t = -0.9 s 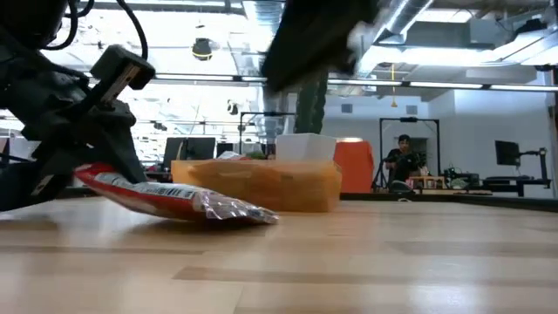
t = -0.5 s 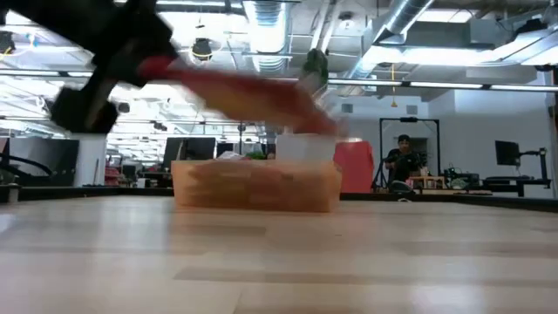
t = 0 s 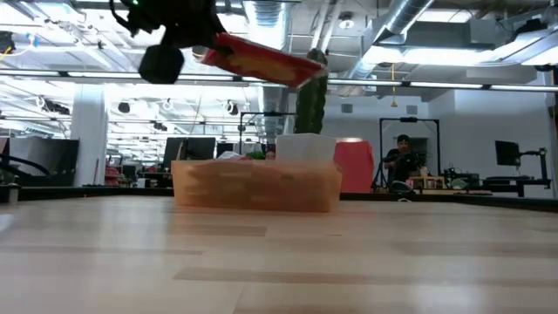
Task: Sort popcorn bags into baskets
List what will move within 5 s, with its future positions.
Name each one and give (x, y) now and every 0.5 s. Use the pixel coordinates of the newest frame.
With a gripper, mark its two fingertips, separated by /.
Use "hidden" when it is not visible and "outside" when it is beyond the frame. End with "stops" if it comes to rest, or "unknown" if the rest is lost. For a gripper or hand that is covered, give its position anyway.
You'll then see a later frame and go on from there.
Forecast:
red popcorn bag: (262, 61) (275, 81) (288, 101) (301, 121) (299, 136) (296, 151) (295, 162) (295, 162) (294, 166) (293, 174) (293, 174)
robot's left gripper: (233, 39)/(233, 39) (250, 70)/(250, 70) (280, 96)/(280, 96) (281, 106)/(281, 106) (282, 115)/(282, 98) (280, 88)/(280, 54) (231, 6)/outside outside outside outside outside
robot's right gripper: outside outside outside outside outside outside (353, 89)/(354, 89) (319, 125)/(319, 125) (328, 167)/(328, 167) (332, 91)/(332, 92) outside

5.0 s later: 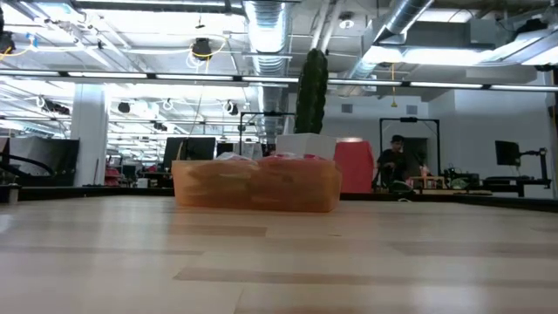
robot's left gripper: outside outside outside (109, 35)/outside (109, 70)/(81, 30) stops
robot's right gripper: outside outside (466, 10)/(462, 16) (453, 60)/(450, 64) (451, 67)/(448, 71) stops

